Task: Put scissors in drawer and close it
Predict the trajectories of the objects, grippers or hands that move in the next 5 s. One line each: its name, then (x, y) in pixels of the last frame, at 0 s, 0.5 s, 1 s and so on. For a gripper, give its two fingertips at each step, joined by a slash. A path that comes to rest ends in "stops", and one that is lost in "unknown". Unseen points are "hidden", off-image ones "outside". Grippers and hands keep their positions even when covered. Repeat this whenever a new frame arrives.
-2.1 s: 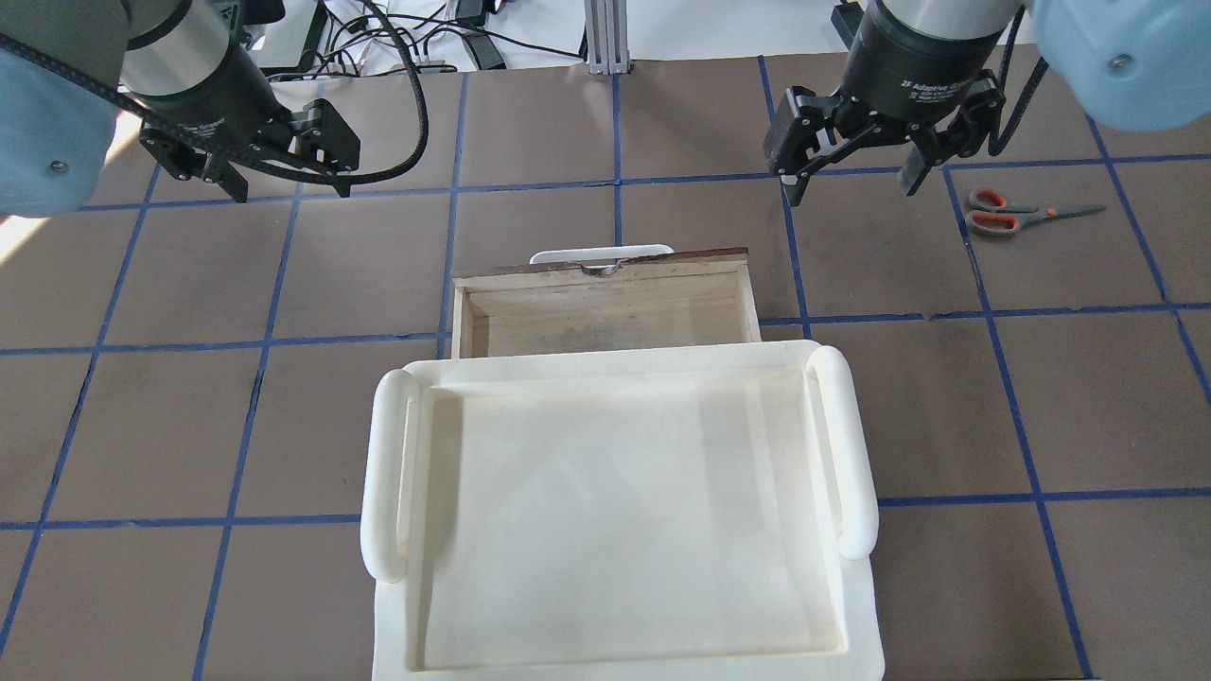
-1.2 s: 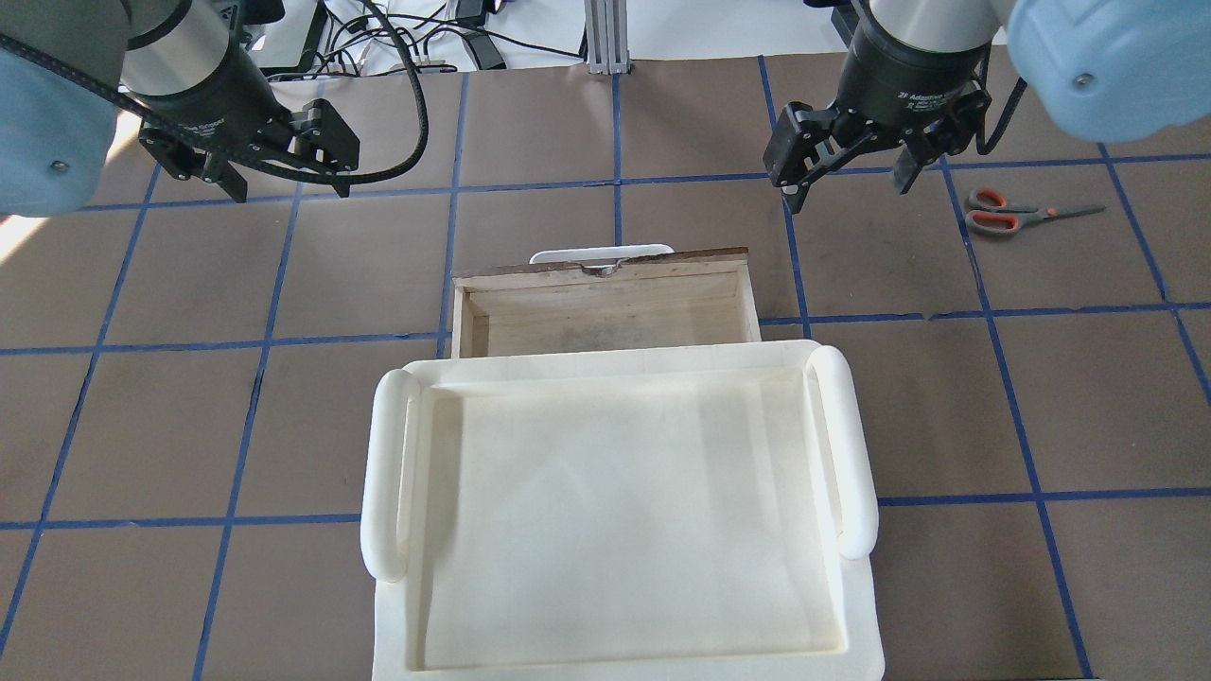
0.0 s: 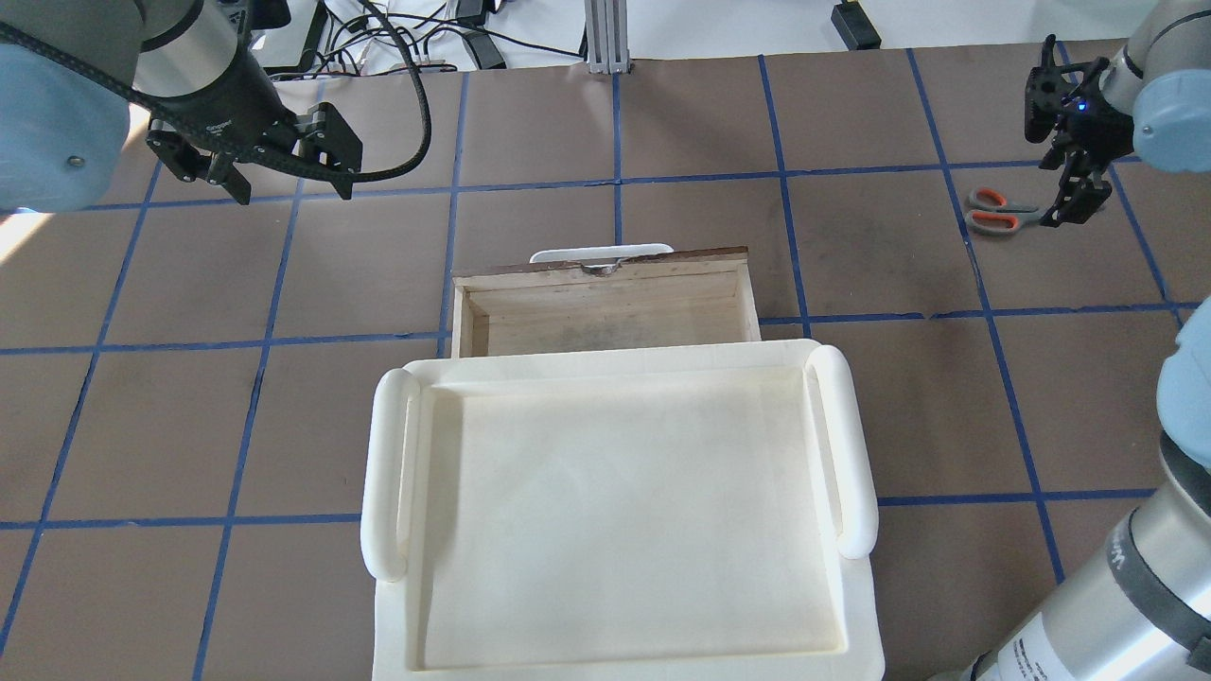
orange and grey scissors: (1029, 214) (1029, 214) (1029, 214) (1029, 214) (1029, 214) (1030, 214) (1035, 226) (1042, 217) (1050, 206) (1066, 180) (1067, 154)
robot's right gripper: (1049, 220)/(1049, 166) (1039, 243)/(1021, 193) (1039, 243)/(1021, 193) (1047, 244)/(1027, 195) (1048, 248)/(1029, 199) (1043, 247)/(1025, 201) (1037, 241)/(1024, 210) (1042, 217)/(1040, 212) (1044, 216)/(1039, 204) (1050, 203)/(1047, 196) (1083, 145)/(1082, 136)

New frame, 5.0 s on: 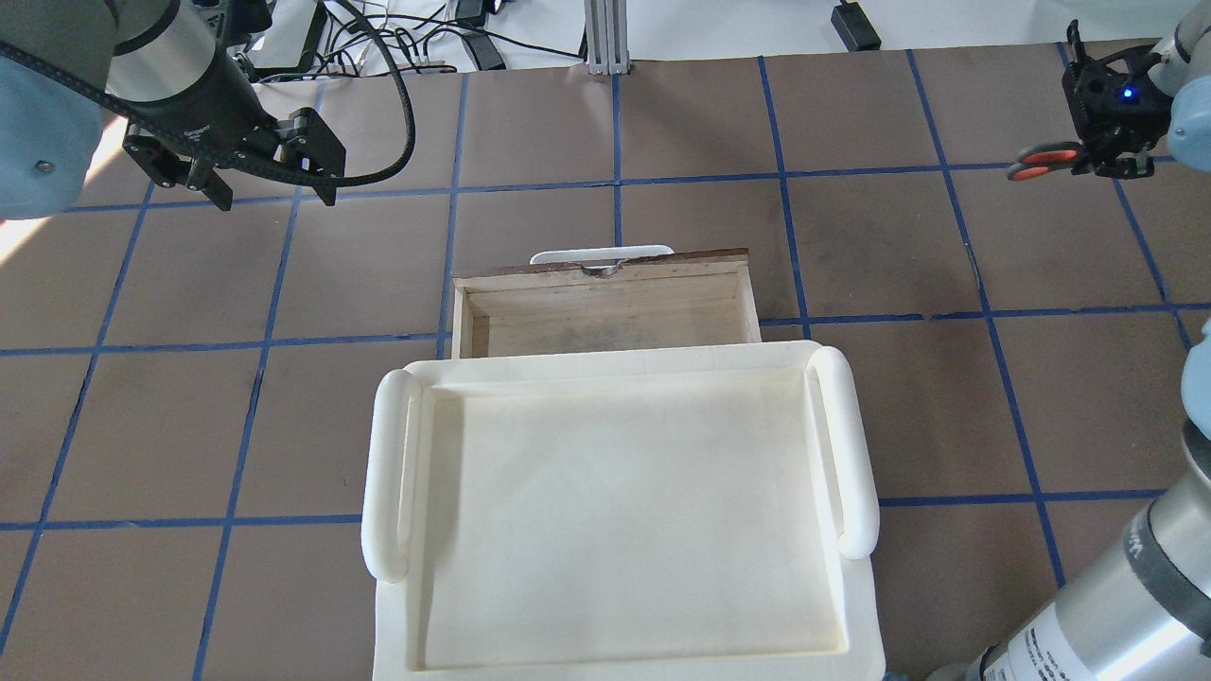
orange and grey scissors: (1080, 157) (924, 123) (775, 172) (631, 273) (588, 307) (575, 313) (579, 326) (579, 328) (579, 330) (579, 333) (580, 341)
robot's left gripper: (234, 201)/(330, 197) (234, 201)/(330, 197) (234, 201)/(330, 197) (234, 202)/(329, 197) (232, 201)/(327, 197) (226, 202)/(322, 198) (220, 200)/(316, 198) (214, 203)/(312, 201) (209, 206)/(308, 203) (206, 214)/(308, 212) (212, 229)/(313, 226)
robot's right gripper: (1086, 149)/(1085, 140) (950, 122)/(952, 112) (749, 183)/(754, 173) (656, 293)/(660, 283) (615, 326)/(617, 315) (602, 327)/(603, 317) (605, 338)/(606, 328) (600, 340)/(602, 331) stops

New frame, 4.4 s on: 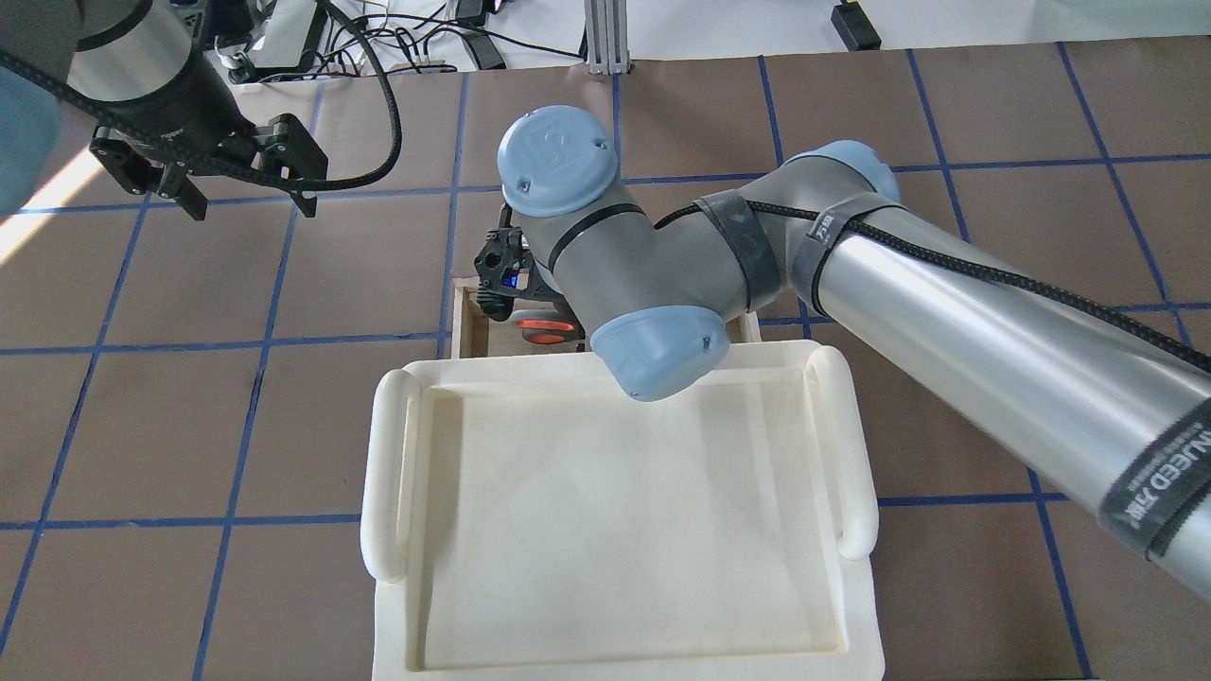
orange and grey scissors: (579, 331) (580, 340) (582, 349) stops
robot's left gripper: (208, 212)/(309, 209) (211, 228)/(312, 225) (215, 234)/(316, 230) (217, 242)/(318, 237) (221, 243)/(320, 238) (259, 218)/(353, 209) (364, 206)/(450, 194) (456, 214)/(535, 201) (501, 228)/(574, 214) (518, 247)/(587, 231) (527, 263)/(596, 249)
robot's right gripper: (604, 343)/(605, 333) (602, 345)/(603, 334) (599, 368)/(606, 304) (602, 348)/(611, 274) (670, 241)/(694, 165) (812, 159)/(886, 99) (863, 136)/(971, 117) (887, 133)/(1000, 129) (885, 147)/(997, 144) (889, 155)/(1001, 151) (891, 159)/(1002, 155)

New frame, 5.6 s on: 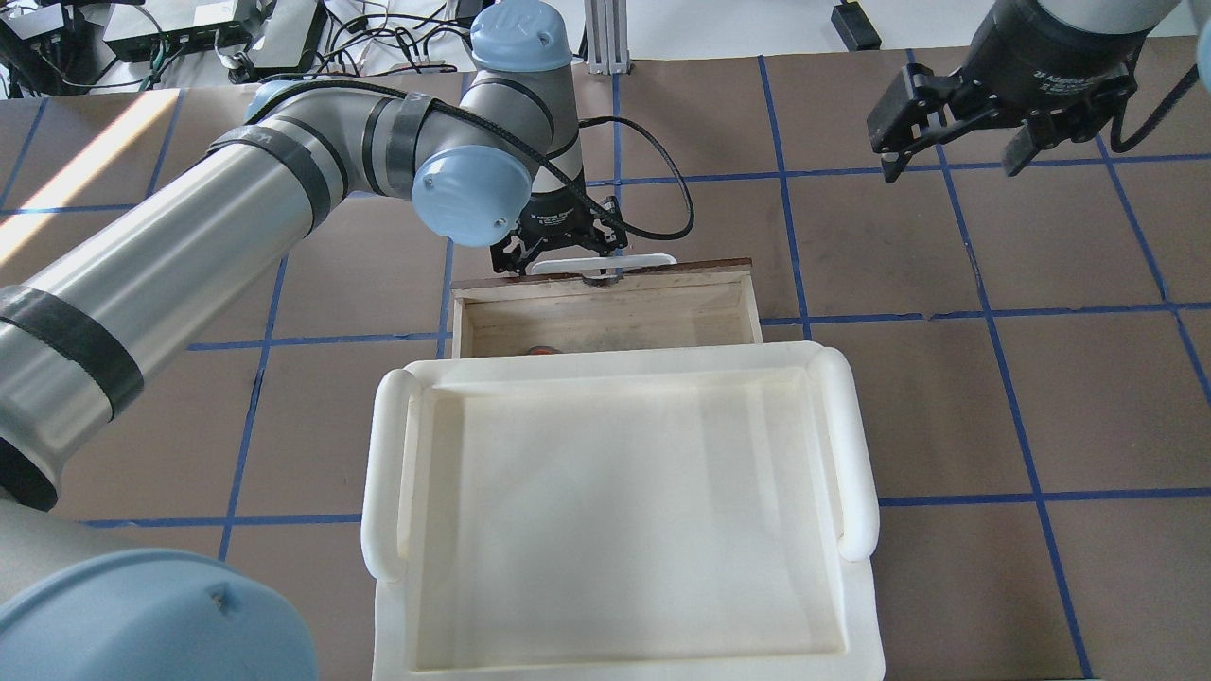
wooden drawer with white handle: (605, 335) (605, 351) (606, 376) (607, 402) (609, 420) hidden hidden hidden hidden hidden hidden
robot's left gripper: (529, 283)/(599, 269) (527, 294)/(599, 280) (517, 315)/(592, 303) (518, 337)/(595, 325) (514, 357)/(591, 347) (510, 374)/(589, 366) (508, 383)/(587, 375) (507, 388)/(586, 381) (505, 392)/(584, 385) (502, 365)/(582, 357) (463, 258)/(544, 247)

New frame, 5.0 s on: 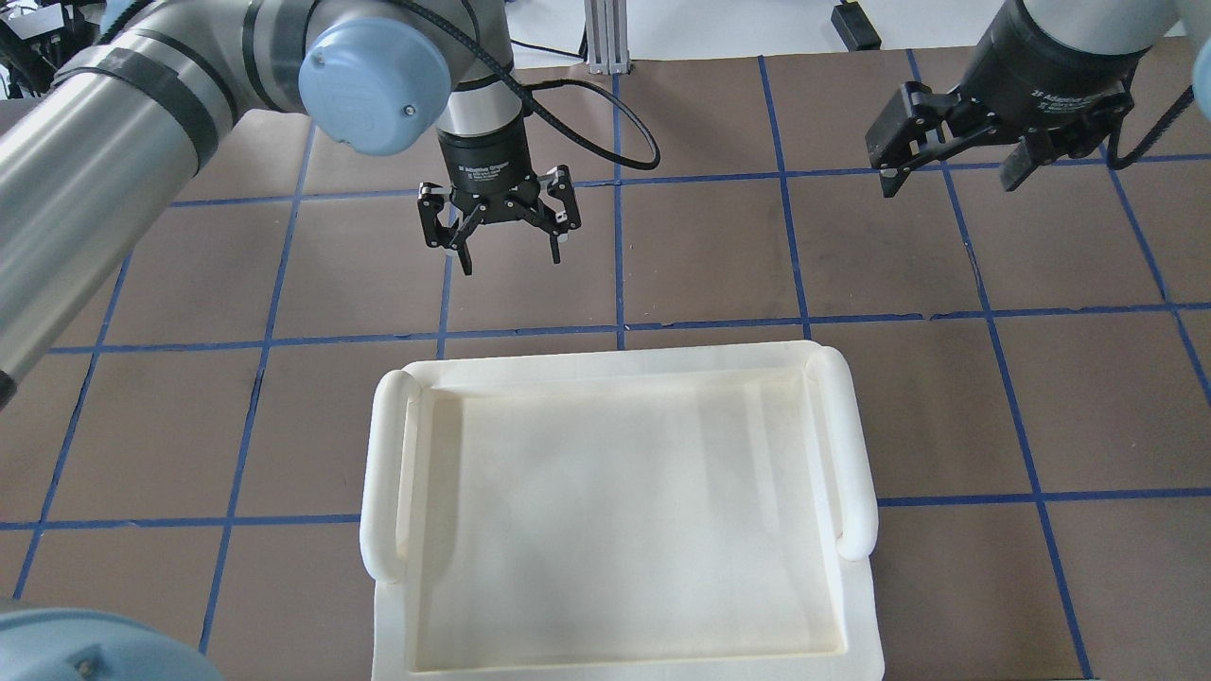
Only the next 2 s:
robot's left gripper: (469, 266)/(550, 256) (356, 174)/(442, 170) (242, 133)/(334, 135) (216, 159)/(311, 160) (212, 193)/(308, 195)

